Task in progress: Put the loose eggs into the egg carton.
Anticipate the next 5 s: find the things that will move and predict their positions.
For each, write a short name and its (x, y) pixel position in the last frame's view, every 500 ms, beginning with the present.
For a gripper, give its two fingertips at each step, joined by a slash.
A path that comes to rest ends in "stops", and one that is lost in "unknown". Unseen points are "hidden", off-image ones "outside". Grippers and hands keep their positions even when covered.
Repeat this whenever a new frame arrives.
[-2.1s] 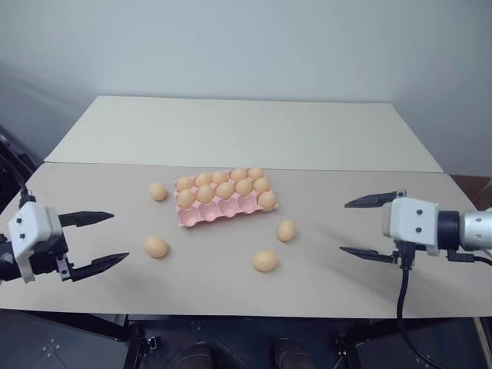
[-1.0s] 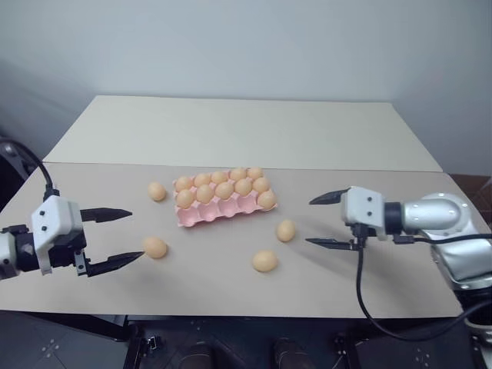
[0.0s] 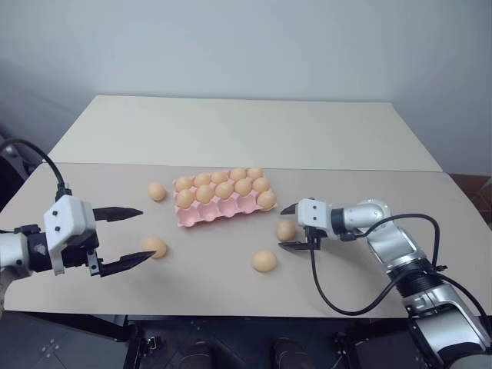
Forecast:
brown egg: (286, 231) (270, 212) (249, 189) (246, 196) (246, 200) (244, 202) (244, 202) (244, 202) (244, 202) hidden hidden
brown egg: (265, 261) (264, 261) (261, 261) (262, 261) (263, 261) (262, 261) (262, 261) (261, 262) (255, 254) (242, 233) (228, 212)
left gripper: (144, 212)/(156, 251) (140, 214)/(154, 253) (137, 217)/(151, 255) (135, 217)/(149, 256) (134, 217)/(148, 255) (135, 218)/(149, 256) (135, 222)/(148, 260) (131, 227)/(145, 265) (130, 230)/(144, 268) (126, 232)/(141, 270) (122, 234)/(138, 271)
right gripper: (280, 213)/(278, 244) (264, 199)/(262, 224) (244, 177)/(241, 201) (261, 192)/(260, 221) (286, 208)/(287, 243) (302, 225)/(303, 264) (279, 231)/(280, 270) (257, 244)/(258, 275) (252, 242)/(252, 264) (241, 217)/(239, 242) (229, 192)/(226, 220)

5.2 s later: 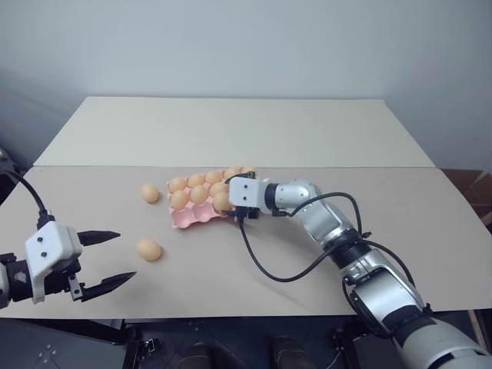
brown egg: (149, 250) (150, 250) (151, 249) (151, 249) (151, 249) (150, 243) (166, 218) (194, 201) (197, 211) (189, 214) (188, 216)
left gripper: (121, 234)/(137, 272) (122, 233)/(137, 269) (126, 231)/(141, 264) (130, 230)/(145, 260) (148, 228)/(160, 254) (155, 230)/(163, 250) (173, 209)/(179, 226) (202, 192)/(206, 211) (204, 185)/(211, 214) (178, 178)/(187, 208) (130, 190)/(146, 219)
right gripper: (224, 181)/(221, 211) (242, 188)/(238, 219) (265, 201)/(263, 234) (288, 214)/(287, 250) (289, 210)/(286, 247) (289, 207)/(284, 244) (288, 205)/(282, 241) (284, 204)/(278, 241) (290, 209)/(283, 245) stops

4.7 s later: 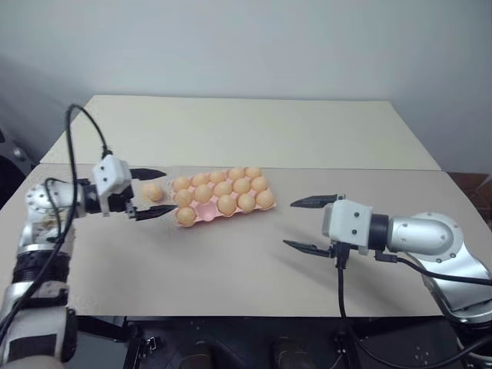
brown egg: (155, 192) (158, 191) (158, 191) (158, 191) (158, 191) (158, 191) (163, 192) (182, 193) (201, 193) (210, 208) (207, 209)
left gripper: (167, 175)/(178, 206) (106, 200)/(125, 228) (122, 186)/(145, 208) (144, 177)/(164, 198) (151, 180)/(168, 197) (155, 182)/(169, 195) (163, 183)/(175, 197) (184, 183)/(193, 200) (204, 183)/(210, 203) (211, 178)/(217, 208) (179, 171)/(187, 204)
right gripper: (290, 204)/(283, 241) (288, 208)/(282, 245) (288, 209)/(283, 245) (296, 205)/(289, 241) (298, 205)/(290, 241) (299, 205)/(290, 240) (300, 204)/(291, 239) (300, 203)/(290, 238) stops

